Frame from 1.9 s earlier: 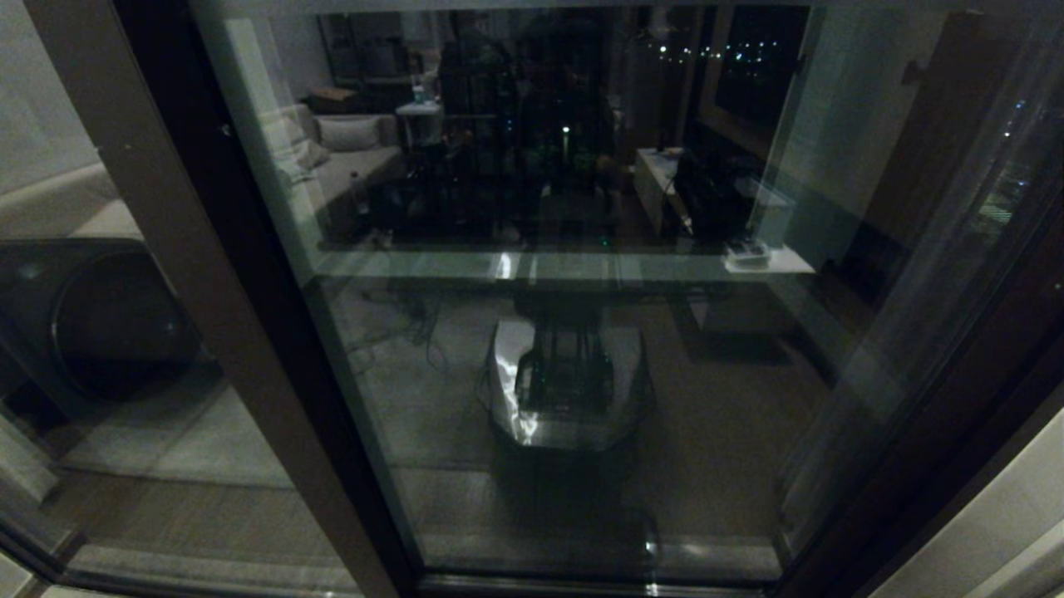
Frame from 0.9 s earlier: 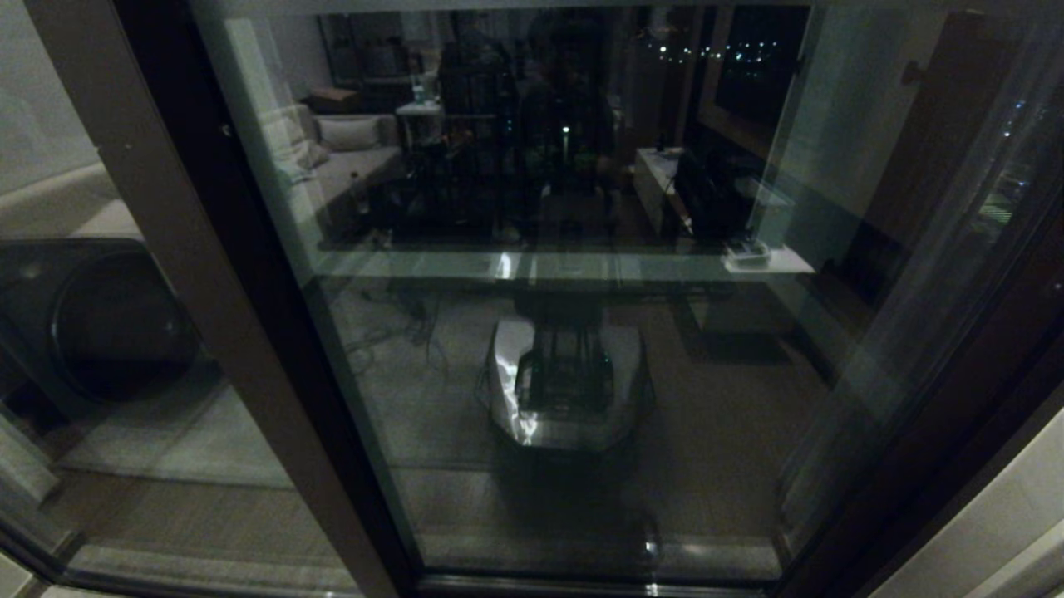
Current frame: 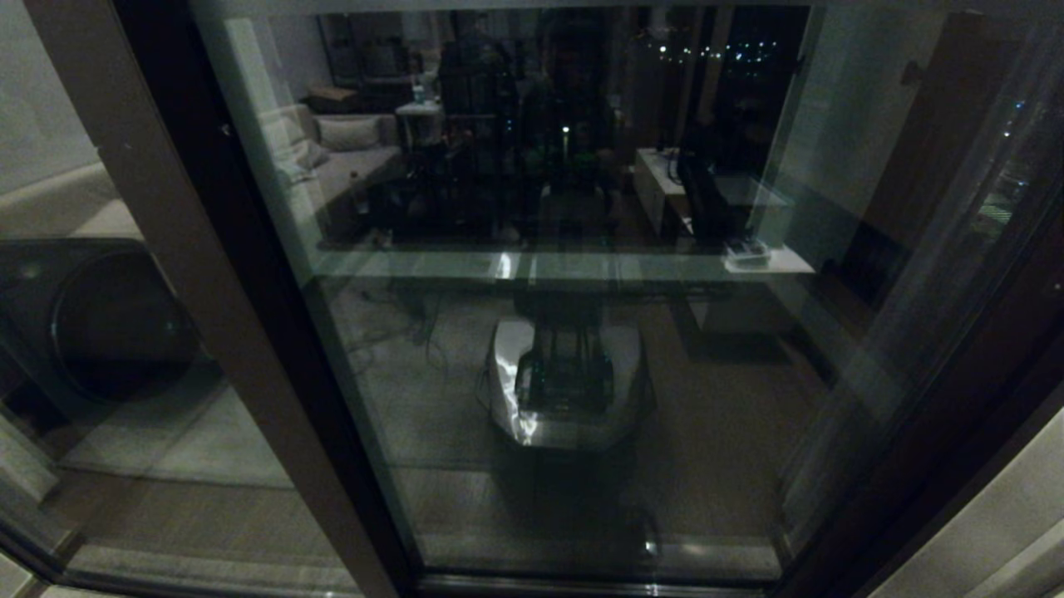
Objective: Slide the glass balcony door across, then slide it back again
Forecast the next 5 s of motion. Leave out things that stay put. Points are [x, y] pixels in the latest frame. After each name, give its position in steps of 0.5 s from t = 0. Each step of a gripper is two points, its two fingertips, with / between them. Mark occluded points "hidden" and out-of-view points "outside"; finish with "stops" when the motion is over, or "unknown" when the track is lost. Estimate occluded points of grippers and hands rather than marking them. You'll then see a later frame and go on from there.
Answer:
robot's right gripper: outside outside outside outside outside outside outside outside outside outside [1057, 191]/[1059, 191]

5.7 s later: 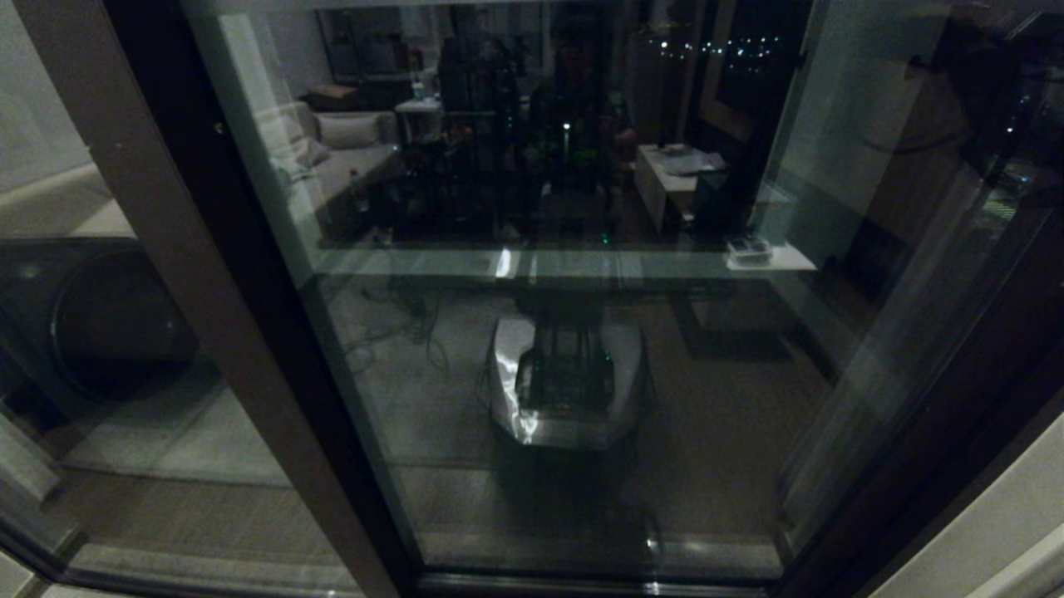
sliding glass door: [607, 286] [603, 286] [598, 286] [588, 286] [582, 286] stops
robot's right gripper: [1030, 185]/[1033, 185] [1027, 176]/[1029, 176] [1026, 172]/[1028, 172] [1023, 167]/[1026, 167] [1014, 174]/[1016, 174] outside outside outside outside outside outside

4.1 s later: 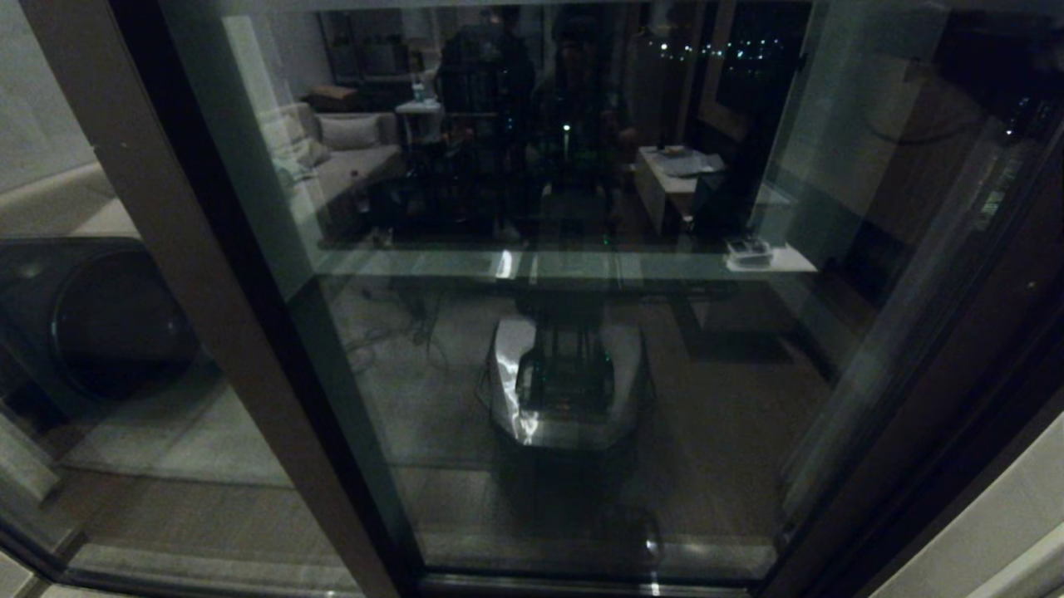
sliding glass door: [582, 286] [579, 286] [575, 286] [567, 286] [549, 286] [526, 286] [506, 286] [486, 286] [468, 286] [451, 286] [436, 286]
robot's right gripper: outside outside [1058, 157]/[1062, 157] [1044, 146]/[1047, 146] [1027, 137]/[1030, 137] [997, 132]/[1000, 132] [966, 120]/[970, 120] [940, 116]/[944, 116] [917, 106]/[921, 106] [899, 98]/[902, 98] [881, 90]/[885, 90]

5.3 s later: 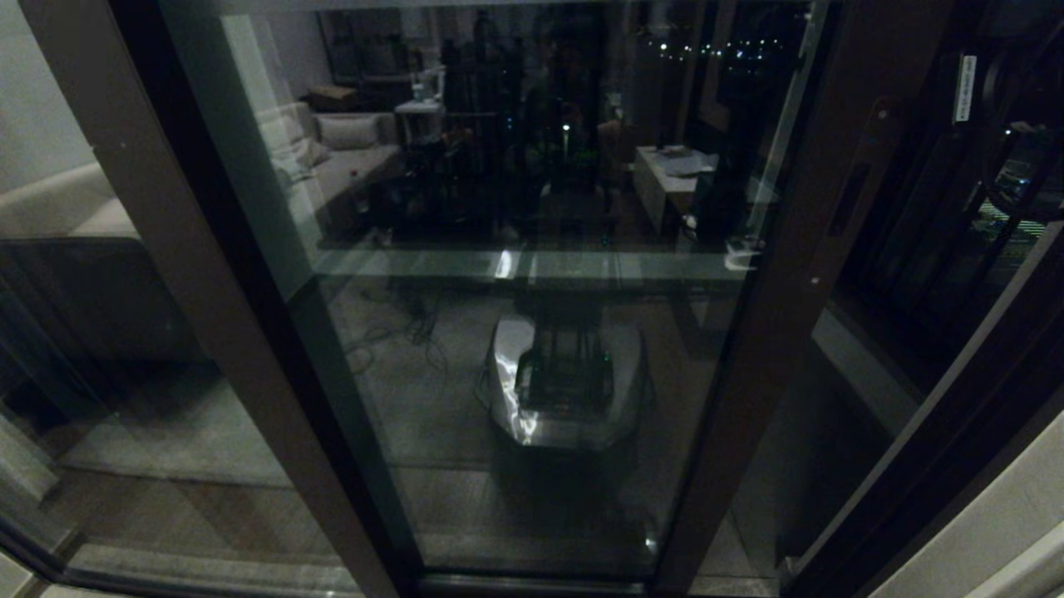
sliding glass door: [432, 286] [432, 286] [432, 286] [432, 286] [432, 286] [428, 286] [421, 286] [396, 286] [381, 286] [373, 286] [352, 286]
robot's right gripper: [869, 89]/[872, 89] [865, 85]/[868, 85] [956, 80]/[960, 80] [945, 82]/[948, 82] [860, 114]/[863, 113] [827, 117]/[830, 117] [809, 116]/[812, 116] [790, 105]/[793, 105] [766, 104]/[769, 104] [741, 103]/[745, 103] [707, 104]/[711, 104]

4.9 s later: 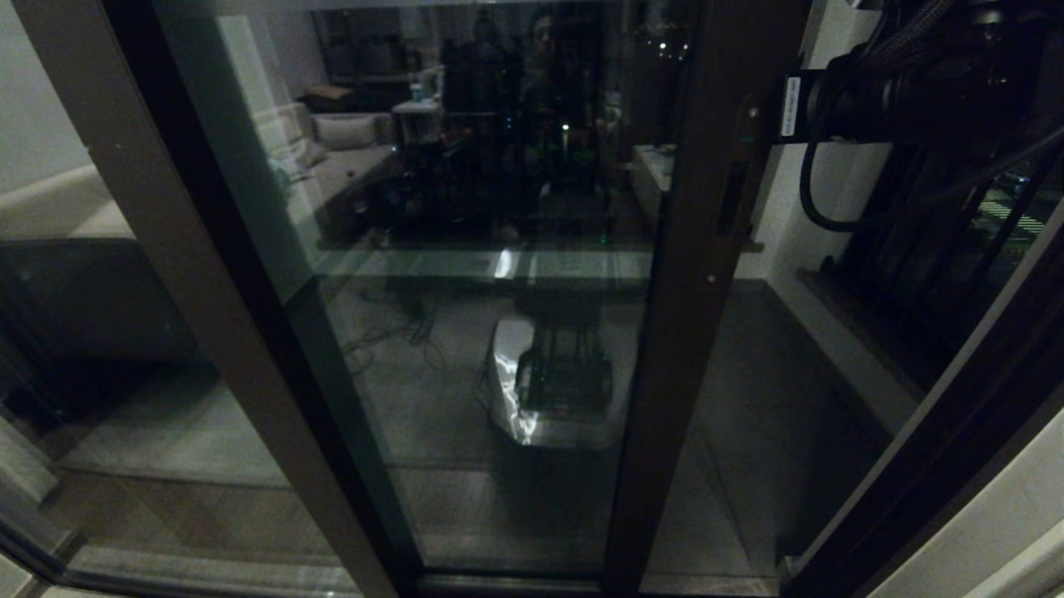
sliding glass door: [359, 286] [334, 286] [313, 286] [300, 286] [283, 286] [272, 286] [266, 286] stops
robot's right gripper: [720, 103]/[723, 103] [682, 111]/[684, 111] [645, 121]/[648, 120] [609, 135]/[613, 135] [579, 148]/[582, 148] [575, 150]/[577, 150] [651, 136]/[655, 136] [1011, 103]/[1015, 103] outside stops

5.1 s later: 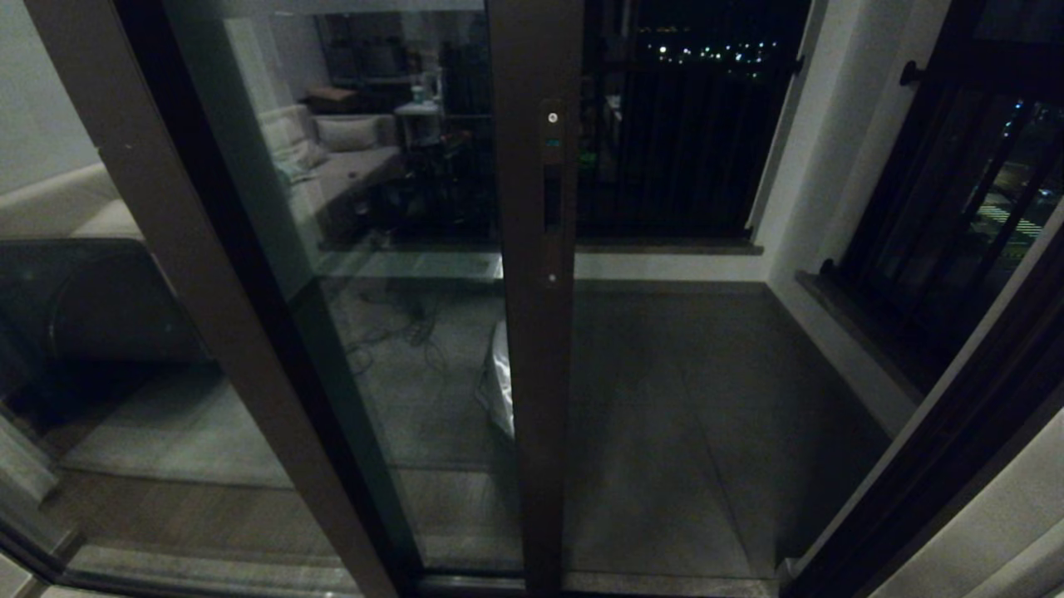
robot's left gripper: outside outside outside outside outside outside outside outside outside outside [366, 15]/[370, 14]

